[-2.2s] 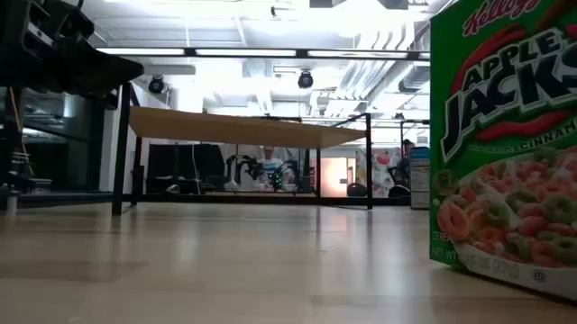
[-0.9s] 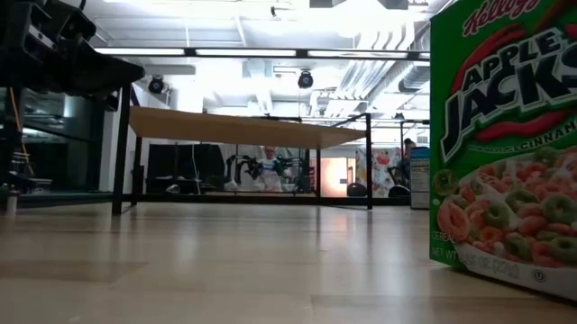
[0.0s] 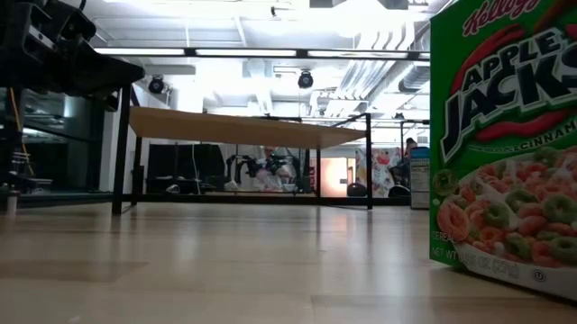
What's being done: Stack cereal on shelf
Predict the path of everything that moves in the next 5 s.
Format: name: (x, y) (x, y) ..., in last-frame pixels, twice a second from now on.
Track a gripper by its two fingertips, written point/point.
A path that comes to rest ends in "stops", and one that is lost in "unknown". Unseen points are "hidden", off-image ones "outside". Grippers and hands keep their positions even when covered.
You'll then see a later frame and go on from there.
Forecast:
robot's right gripper: (464, 60)/(464, 60) (464, 61)/(464, 61) (461, 62)/(461, 62) outside (406, 60)/(412, 62) (432, 111)/(459, 107) (433, 134)/(462, 133) (436, 144)/(465, 145) (432, 142)/(461, 143) (433, 157)/(462, 156) (441, 159)/(458, 157)

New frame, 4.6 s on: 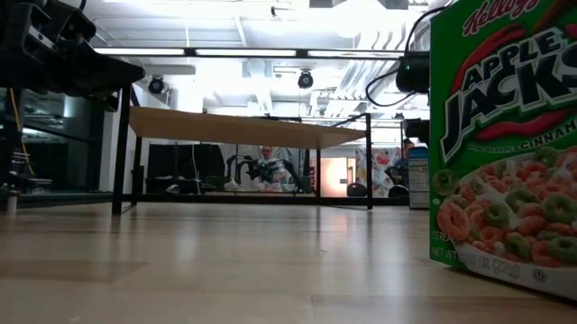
yellow Corn Pops cereal box: hidden hidden (414, 85) (366, 71) (318, 66) (316, 89) (314, 107) stops
robot's right gripper: (434, 159)/(463, 157) (445, 158)/(459, 156) (450, 106)/(460, 108) (324, 13)/(330, 23) (301, 73)/(310, 74) (303, 100)/(312, 99) (304, 103)/(314, 104) (298, 97)/(315, 99) (301, 91)/(317, 93) (301, 87)/(318, 90) (301, 72)/(318, 76)

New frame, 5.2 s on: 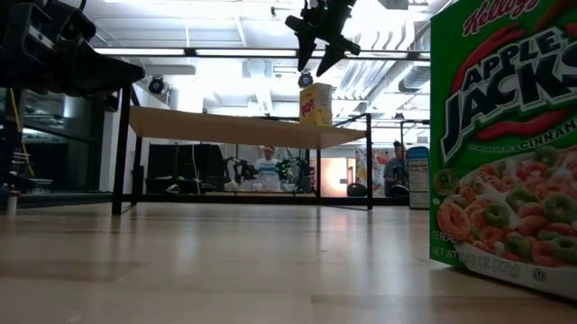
robot's left gripper: (146, 76)/(145, 75) (146, 76)/(145, 75) (146, 75)/(145, 75) (136, 67)/(136, 67) (121, 15)/(120, 14) outside outside outside (235, 1)/(235, 1) (238, 9)/(238, 9) (238, 9)/(238, 8)
robot's right gripper: (300, 71)/(317, 75) (299, 70)/(315, 75) (297, 68)/(312, 72) (297, 68)/(312, 72) (297, 68)/(312, 72) (296, 60)/(310, 67) (344, 35)/(356, 40) (431, 37)/(443, 43) outside/(549, 11) outside outside

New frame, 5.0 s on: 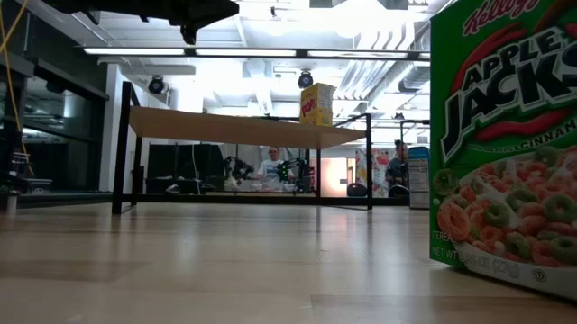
yellow Corn Pops cereal box: hidden hidden hidden hidden hidden hidden hidden (369, 43) (314, 42) (308, 64) (330, 82)
green Apple Jacks cereal box: (509, 144) (509, 144) (509, 144) (509, 144) (509, 144) (509, 144) (504, 142) (496, 139) stops
robot's left gripper: (238, 9)/(238, 8) (238, 8)/(238, 8) (238, 8)/(238, 8) (238, 8)/(238, 8) (238, 8)/(238, 8) (238, 8)/(238, 8) (238, 8)/(238, 8) (238, 9)/(238, 8) outside outside outside
robot's right gripper: outside outside outside outside outside outside (560, 27)/outside outside (299, 2)/(309, 8) (312, 54)/(321, 57) (330, 58)/(336, 60)

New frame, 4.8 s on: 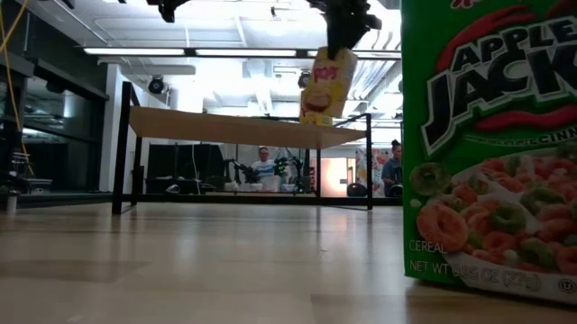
yellow Corn Pops cereal box: (329, 82) (332, 81) (333, 80) (332, 83) (332, 93) stops
robot's left gripper: outside outside outside (230, 17)/(230, 17) stops
robot's right gripper: (332, 60)/(339, 61) (333, 59)/(331, 58) (337, 58)/(332, 58) (336, 64)/(332, 64) (335, 71)/(330, 71) (338, 72)/(329, 70) (340, 72)/(330, 70) (339, 71)/(330, 69) (339, 48)/(332, 47) (308, 46)/(321, 48) (304, 79)/(318, 82)

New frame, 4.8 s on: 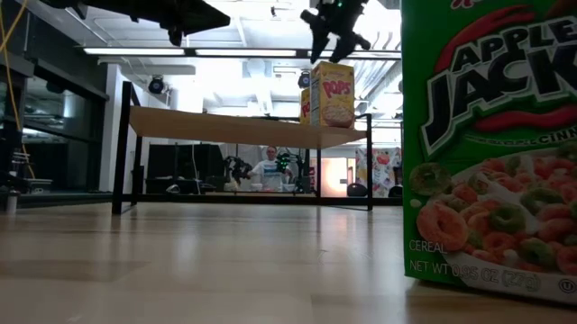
yellow Corn Pops cereal box: (316, 106) (317, 106) (319, 106) (317, 106) (314, 105) (313, 103) (313, 100) (313, 100) (314, 97) (316, 93) (319, 93)
robot's right gripper: (311, 64)/(325, 68) (310, 82)/(324, 82) (307, 90)/(322, 90) (308, 91)/(322, 91) (306, 91)/(318, 90) (311, 92)/(316, 90) (314, 93)/(311, 89) (314, 91)/(308, 86) (316, 84)/(311, 78) (325, 74)/(319, 70) (325, 73)/(320, 69)

